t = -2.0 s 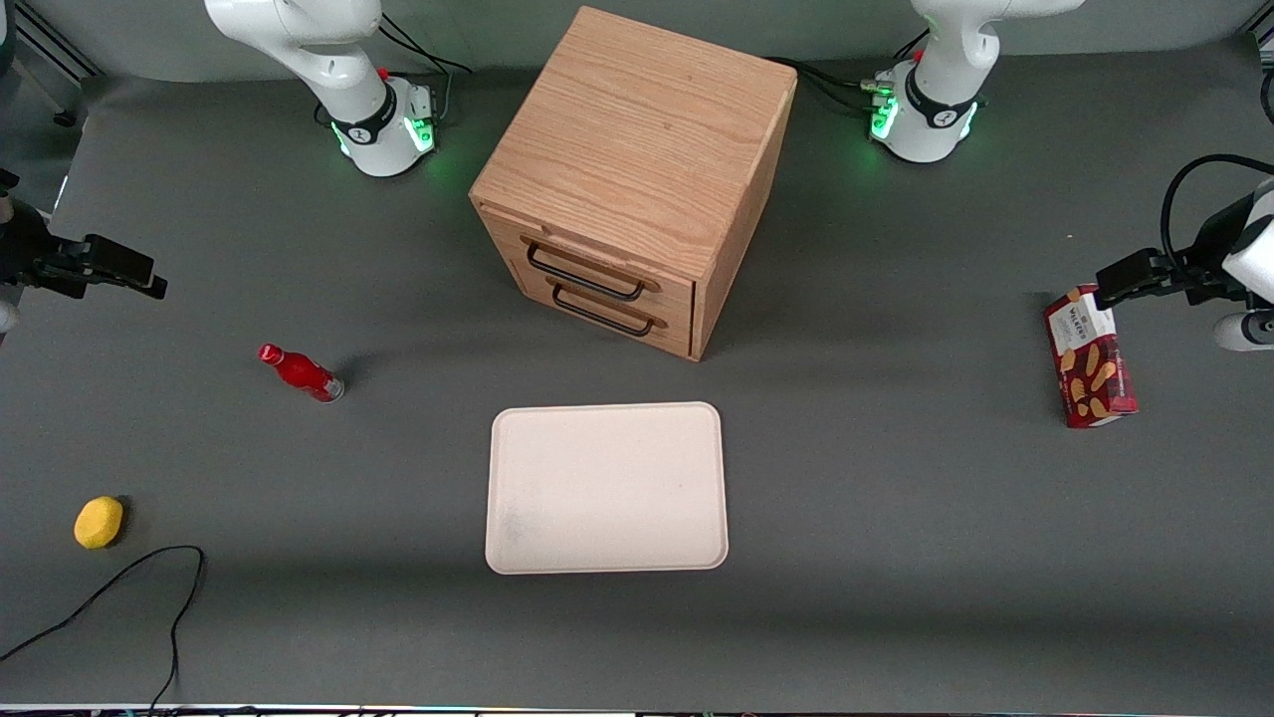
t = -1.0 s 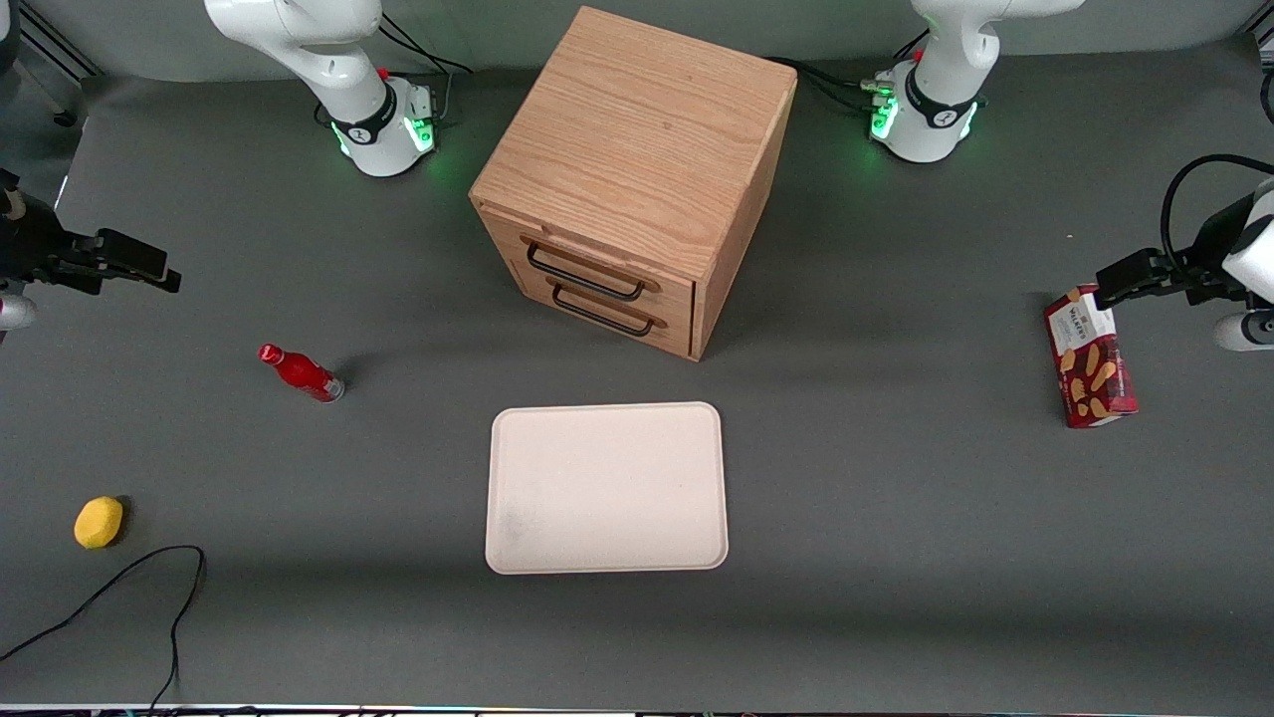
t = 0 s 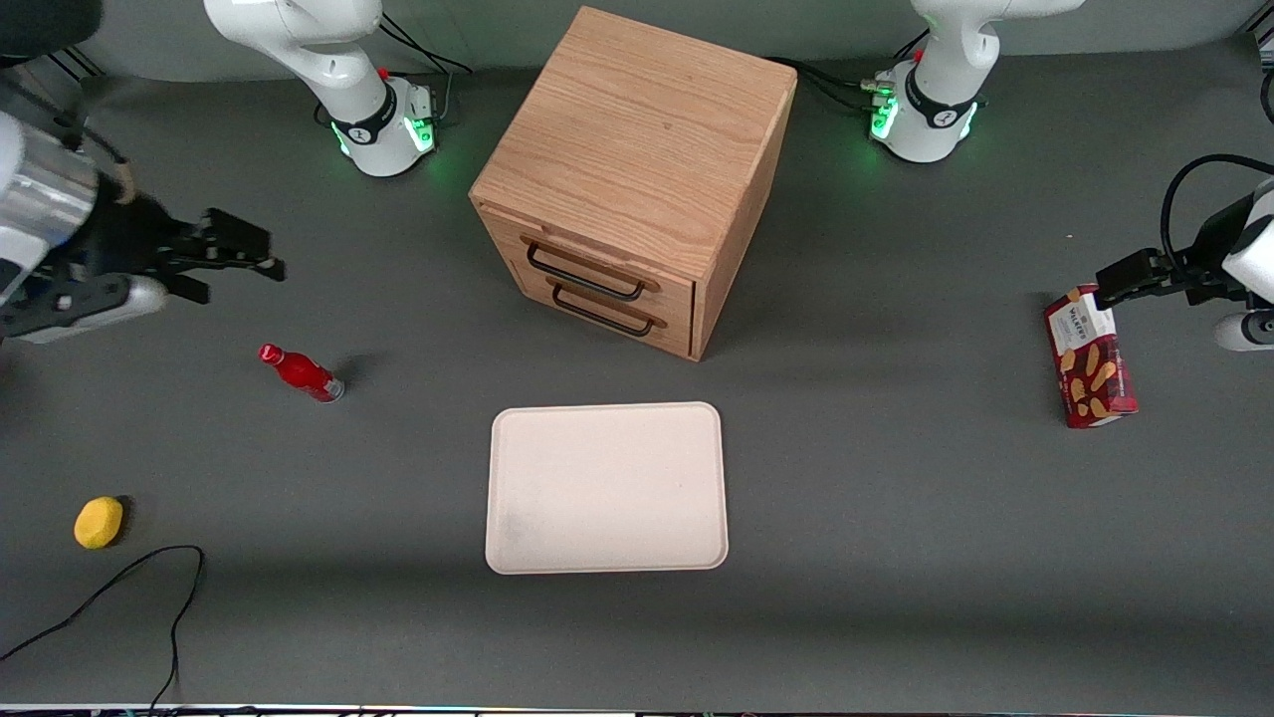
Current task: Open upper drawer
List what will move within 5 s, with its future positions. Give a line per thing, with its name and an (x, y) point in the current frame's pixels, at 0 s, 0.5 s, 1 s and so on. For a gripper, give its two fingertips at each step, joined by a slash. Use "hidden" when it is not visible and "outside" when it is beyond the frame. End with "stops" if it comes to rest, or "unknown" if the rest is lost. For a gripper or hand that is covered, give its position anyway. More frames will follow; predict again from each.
gripper: (211, 295)/(280, 274) (307, 314)/(366, 258) (392, 350)/(436, 283) (476, 347)/(511, 283) (520, 350)/(551, 288) (550, 346)/(579, 288) (552, 337)/(580, 280) (552, 335)/(581, 278) (562, 333)/(589, 277) (561, 337)/(589, 281) (548, 353)/(578, 298)

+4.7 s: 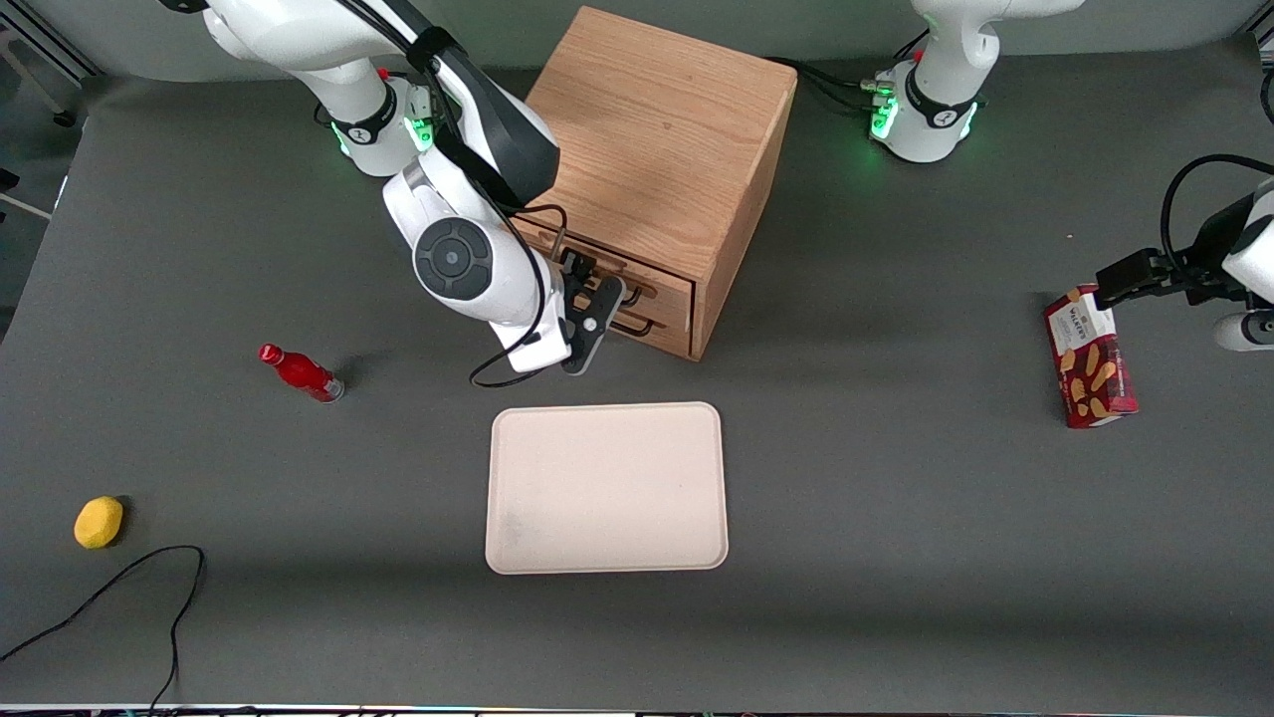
wooden upper drawer with black handle: (617, 207) (608, 225) (601, 242) (593, 257) (585, 272) (579, 283) (577, 288) (572, 299) (567, 308) (565, 316) (557, 330)
gripper: (559, 340)/(587, 285) (541, 360)/(571, 305) (532, 379)/(563, 324) (526, 400)/(557, 345) (510, 419)/(544, 364) (504, 431)/(537, 376) (496, 435)/(530, 379) (485, 445)/(518, 389) (480, 459)/(514, 404) (479, 469)/(514, 414) (462, 481)/(498, 427)

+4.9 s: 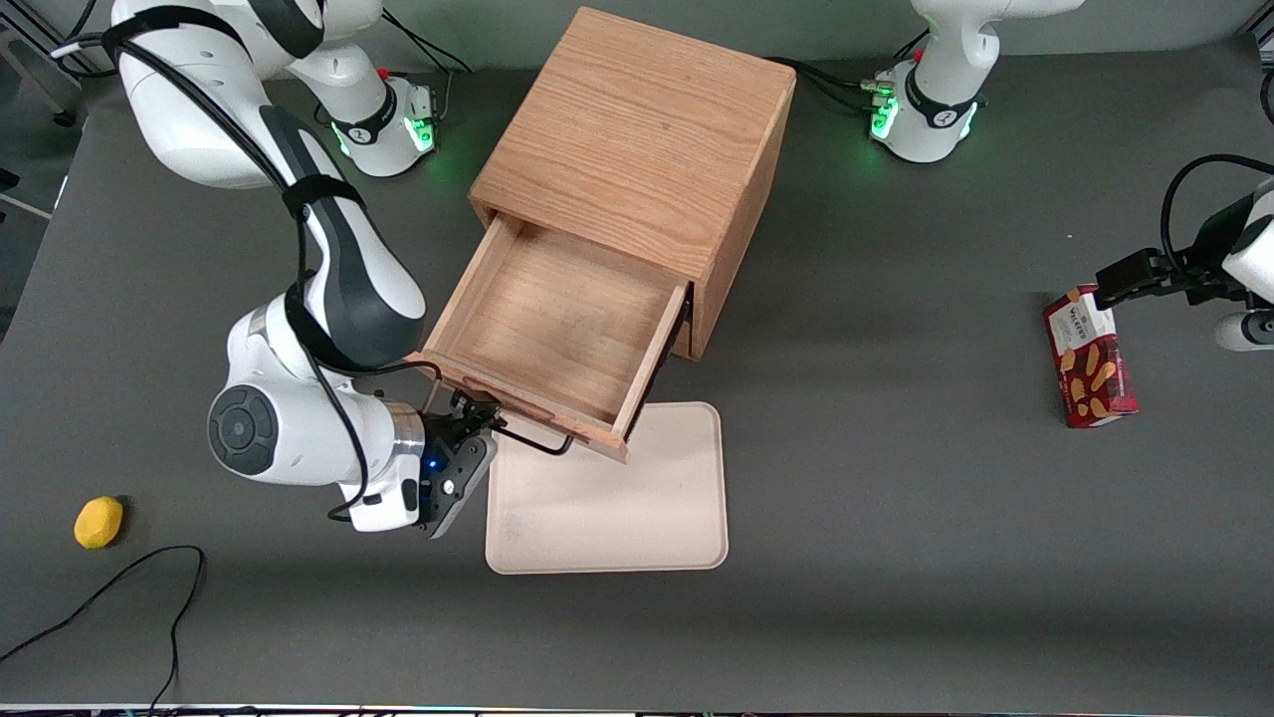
gripper: (465, 479)/(501, 424) (458, 486)/(495, 431) (454, 486)/(491, 431) (443, 478)/(480, 422) (372, 463)/(417, 402) (206, 394)/(265, 339) (137, 346)/(206, 318) (105, 315)/(176, 306) (118, 306)/(189, 297) (136, 283)/(208, 275) (139, 286)/(213, 278)

